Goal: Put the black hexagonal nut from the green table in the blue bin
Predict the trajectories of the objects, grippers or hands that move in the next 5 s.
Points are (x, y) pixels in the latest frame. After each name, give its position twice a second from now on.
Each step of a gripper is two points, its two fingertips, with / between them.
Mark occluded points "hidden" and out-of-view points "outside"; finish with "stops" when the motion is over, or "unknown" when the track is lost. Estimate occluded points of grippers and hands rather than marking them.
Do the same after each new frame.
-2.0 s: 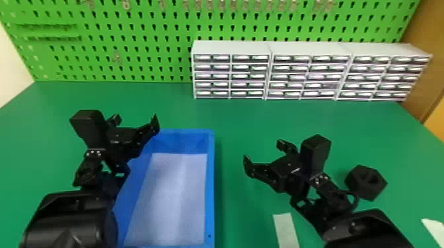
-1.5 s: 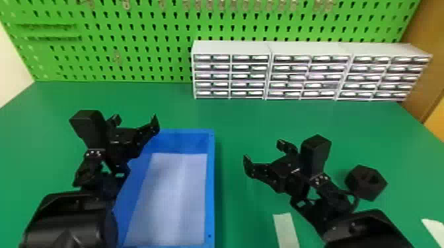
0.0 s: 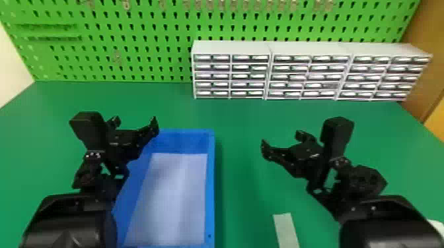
robot's right gripper: (262, 140)/(294, 132) (307, 125)/(342, 123) (337, 124)/(375, 125) (347, 135)/(384, 138) (361, 150)/(401, 155) (352, 157)/(389, 161) (342, 162)/(376, 166) (330, 162)/(363, 166) (325, 168)/(357, 172) (329, 178)/(360, 183) (336, 182)/(349, 185)

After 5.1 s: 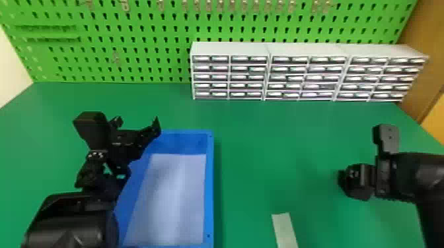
black hexagonal nut: (359, 183) (352, 181) (348, 166) (336, 142) (317, 118) (297, 102) (274, 97) (248, 100) (224, 111) (208, 123) (198, 136)
robot's right gripper: (336, 183)/(347, 185) (332, 179)/(342, 180) (333, 163)/(341, 164) (319, 138)/(327, 139) (306, 116)/(313, 116) (284, 101)/(291, 100) (259, 97)/(266, 96) (237, 99)/(243, 98) (209, 113)/(216, 111) (193, 126)/(199, 123) (183, 140)/(189, 137)

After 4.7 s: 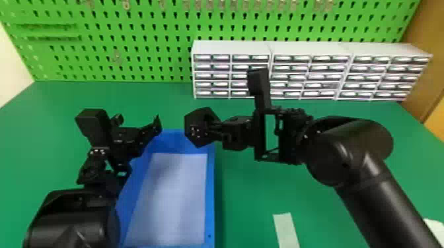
black hexagonal nut: (203, 127) (194, 142) (189, 159) (182, 180) (173, 205) (164, 231) stops
robot's right gripper: (190, 130)/(196, 127) (179, 147)/(185, 144) (176, 165)/(182, 162) (175, 170)/(182, 166) (174, 160)/(193, 151) (193, 141)/(212, 133) (221, 118)/(240, 113) (257, 99)/(279, 95) (296, 85)/(324, 84) (344, 78)/(380, 80) (369, 86)/(411, 88)

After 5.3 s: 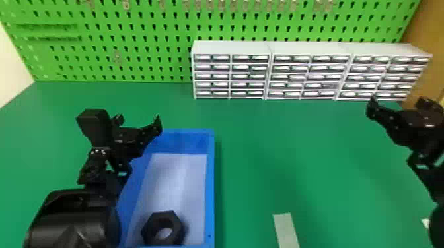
robot's right gripper: (372, 99)/(417, 99) (377, 120)/(424, 119) (357, 141)/(400, 140) (336, 149)/(375, 147) (326, 148)/(363, 145) (327, 140)/(366, 137) stops

